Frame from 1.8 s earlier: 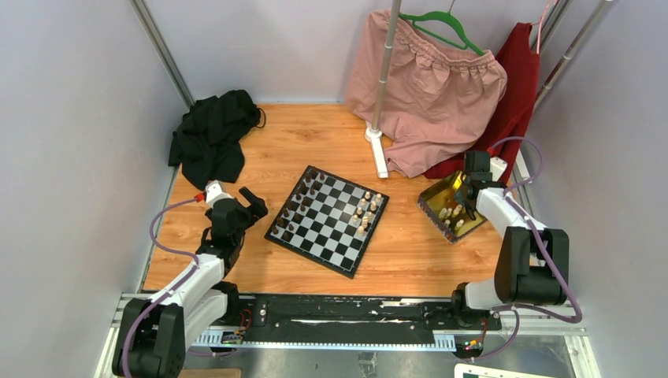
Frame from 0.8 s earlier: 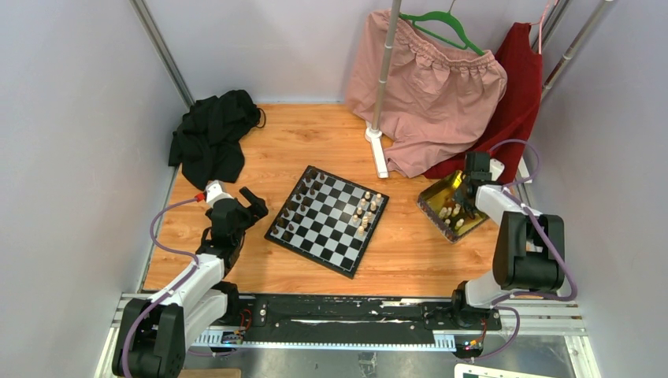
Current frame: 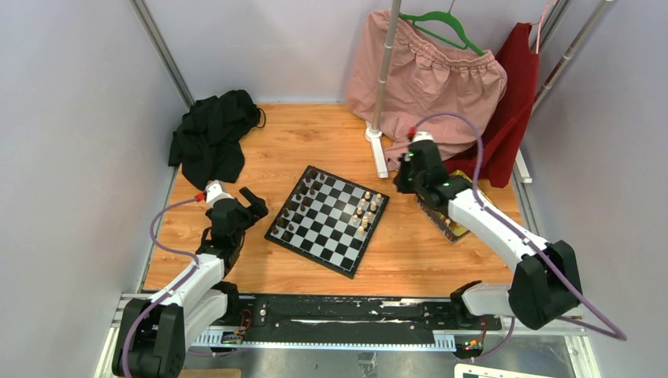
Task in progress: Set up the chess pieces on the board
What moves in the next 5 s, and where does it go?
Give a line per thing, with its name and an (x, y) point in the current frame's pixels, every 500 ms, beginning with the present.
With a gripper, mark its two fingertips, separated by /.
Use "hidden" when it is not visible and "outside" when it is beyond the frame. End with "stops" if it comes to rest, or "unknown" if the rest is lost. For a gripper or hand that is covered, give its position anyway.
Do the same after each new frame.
robot's right gripper: (398, 180)/(398, 180) (345, 214)/(346, 214) (346, 226)/(347, 226) (347, 225)/(347, 225) (348, 225)/(348, 225) (347, 226)/(349, 225) (345, 228)/(351, 223) (342, 218)/(350, 213) (402, 171)/(412, 170) (454, 191)/(462, 193) (455, 197)/(463, 201)

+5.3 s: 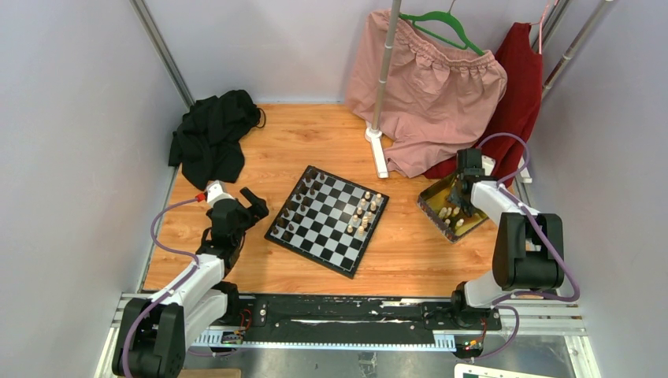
white chess pawn: (457, 210) (455, 211) hidden hidden hidden hidden hidden hidden hidden (345, 238) (345, 238)
robot's right gripper: (457, 203)/(464, 206) (457, 206)/(459, 207) (460, 201)/(460, 201) (434, 186)/(434, 186) (362, 197)/(362, 197) (340, 226)/(340, 226) (342, 231)/(342, 231) (344, 235)/(344, 235) (341, 237)/(346, 232) (333, 212)/(339, 207) (432, 178)/(439, 178)

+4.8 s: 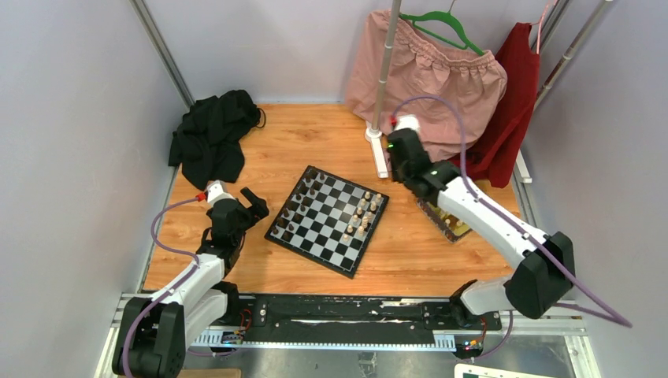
robot's right gripper: (397, 168)/(405, 166) (451, 198)/(458, 200) (449, 205)/(455, 207) (448, 206)/(453, 207) (448, 210)/(451, 211) (455, 203)/(455, 203) (415, 187)/(415, 187) (355, 223)/(355, 223) (341, 245)/(342, 245) stops

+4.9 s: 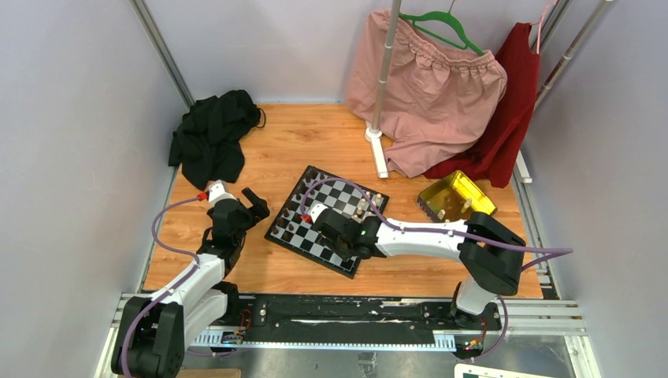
robot's right gripper: (341, 247)/(341, 247) (340, 248)/(342, 245) (338, 247)/(341, 243) (347, 214)/(354, 208) (432, 185)/(443, 185) (437, 206)/(447, 208) (437, 209)/(445, 210) (440, 211)/(442, 211) (444, 204)/(445, 204) (421, 188)/(423, 188) (361, 224)/(362, 223)

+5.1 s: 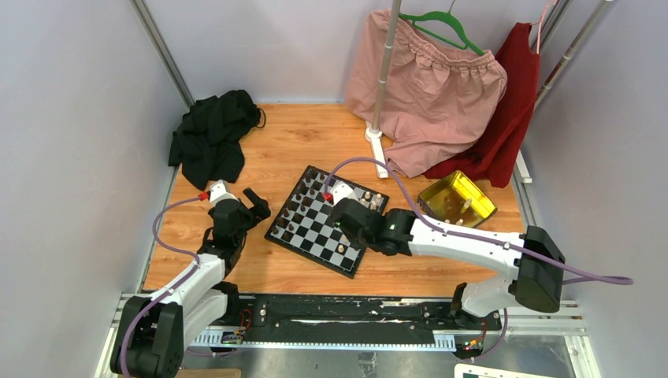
robot's right gripper: (353, 232)/(355, 231) (349, 239)/(351, 238) (349, 244)/(350, 243) (349, 247)/(350, 245) (348, 248)/(350, 247) (347, 249)/(354, 243) (388, 196)/(398, 193) (462, 191)/(473, 196) (465, 196)/(476, 202) stops

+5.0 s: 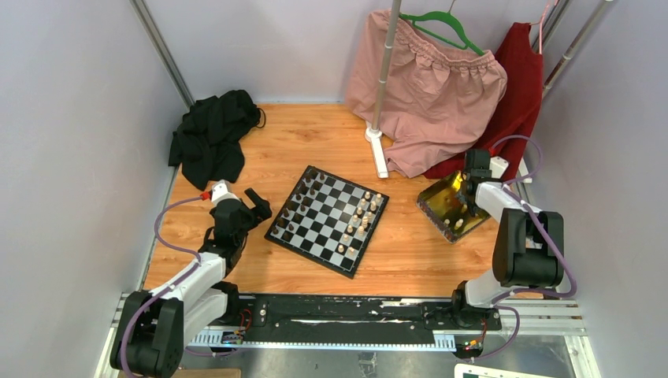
robot's right gripper: (467, 199)/(475, 204) (469, 198)/(471, 199) (466, 193)/(468, 194) (447, 184)/(449, 185) (383, 204)/(385, 203) (360, 233)/(362, 231) (356, 237)/(358, 235) (354, 238)/(356, 236) stops

